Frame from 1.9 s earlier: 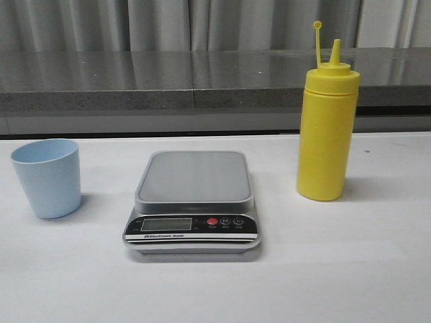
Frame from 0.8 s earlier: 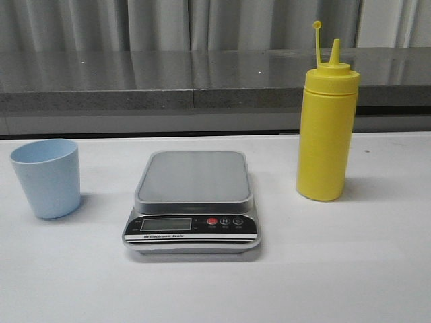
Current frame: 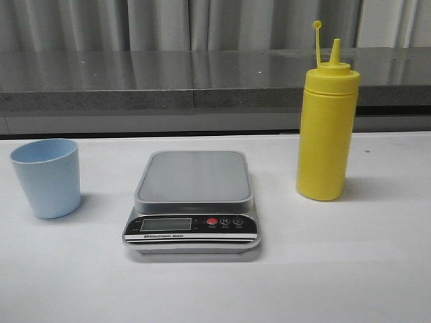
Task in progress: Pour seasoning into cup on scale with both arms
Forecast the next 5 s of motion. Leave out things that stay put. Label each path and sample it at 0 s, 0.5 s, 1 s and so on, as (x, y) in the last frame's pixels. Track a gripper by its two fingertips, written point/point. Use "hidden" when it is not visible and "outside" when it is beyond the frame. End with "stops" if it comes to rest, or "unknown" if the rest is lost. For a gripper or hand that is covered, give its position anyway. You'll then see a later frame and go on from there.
light blue cup: (48, 178) (48, 178) (48, 178) (47, 176) (93, 122) (170, 128) (187, 140) stops
robot's left gripper: outside outside outside/(30, 148) (11, 169)/(25, 168) (55, 119)/(58, 119) (163, 107)/(165, 108) (165, 127)/(176, 127) (161, 77)/(182, 76) (84, 1)/(85, 1) outside outside

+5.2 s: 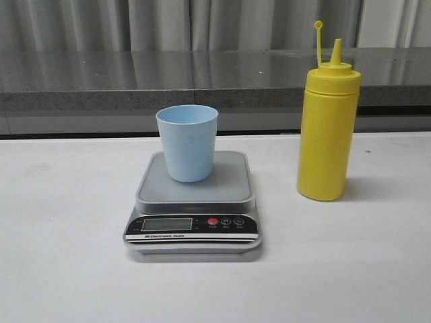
yellow squeeze bottle: (327, 129) (327, 129) (327, 129) (327, 129) (327, 129) (324, 126) (324, 125) (325, 120) (310, 106) (283, 97) (289, 79)
robot's right gripper: outside outside outside (364, 83)/(418, 82) (320, 117)/(368, 119) (296, 125)/(339, 126) (298, 121)/(340, 123) (301, 119)/(334, 120) (281, 107)/(312, 93) (260, 113)/(278, 85) (271, 99)/(284, 68)

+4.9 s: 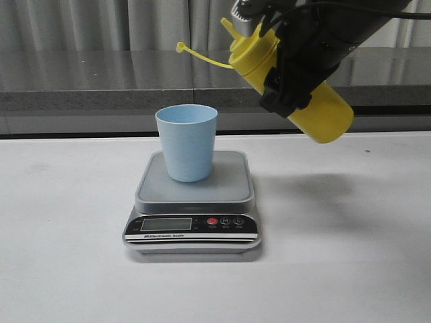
yellow squeeze bottle: (288, 83) (294, 63) (273, 58) (275, 64) (276, 71) (280, 78) (290, 90) (301, 101) (327, 113) (330, 122) (333, 130)
robot's right gripper: (267, 100)/(282, 70) (273, 84)/(278, 48) (260, 80)/(254, 43) (268, 100)/(253, 65) (270, 98)/(252, 65) (270, 102)/(263, 66) (271, 100)/(294, 77) (270, 103)/(300, 94) (306, 105)/(339, 101) (302, 114)/(336, 111) (303, 121)/(344, 119)

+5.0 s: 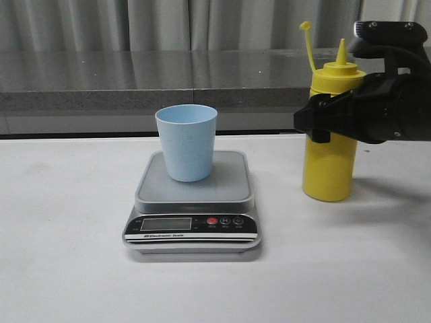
robot's right gripper: (303, 121)/(344, 118) (336, 101)/(379, 99) outside outside outside outside stops

